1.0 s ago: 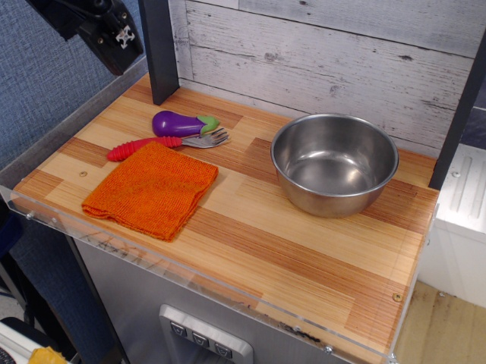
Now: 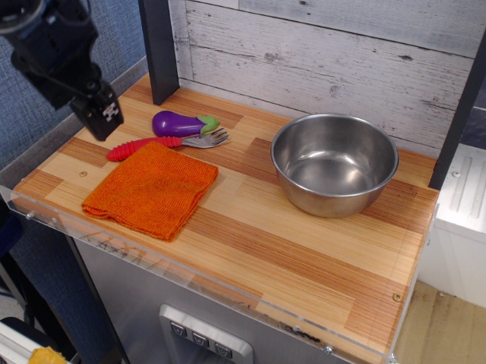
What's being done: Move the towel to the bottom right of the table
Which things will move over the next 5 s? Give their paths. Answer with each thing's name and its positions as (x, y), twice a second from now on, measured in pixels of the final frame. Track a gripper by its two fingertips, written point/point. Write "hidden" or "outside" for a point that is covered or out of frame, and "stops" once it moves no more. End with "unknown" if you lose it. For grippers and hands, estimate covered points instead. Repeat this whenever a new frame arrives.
orange towel: (152, 190) (152, 190) (152, 190) (153, 191) (155, 193) (167, 199) (229, 227) (286, 246) (317, 256) (318, 262) (318, 262)
steel bowl: (334, 165) (334, 165) (334, 165) (334, 165) (334, 165) (334, 165) (334, 165) (346, 161) (355, 158) stops
black robot gripper: (57, 105)/(101, 140) (60, 134)/(100, 161) (85, 154)/(123, 177) (129, 172)/(166, 197) (141, 182)/(176, 207) (153, 186)/(189, 213) (213, 209)/(253, 241) (272, 225)/(311, 261) (301, 233)/(340, 272) (306, 220)/(347, 263) (300, 163)/(348, 206)

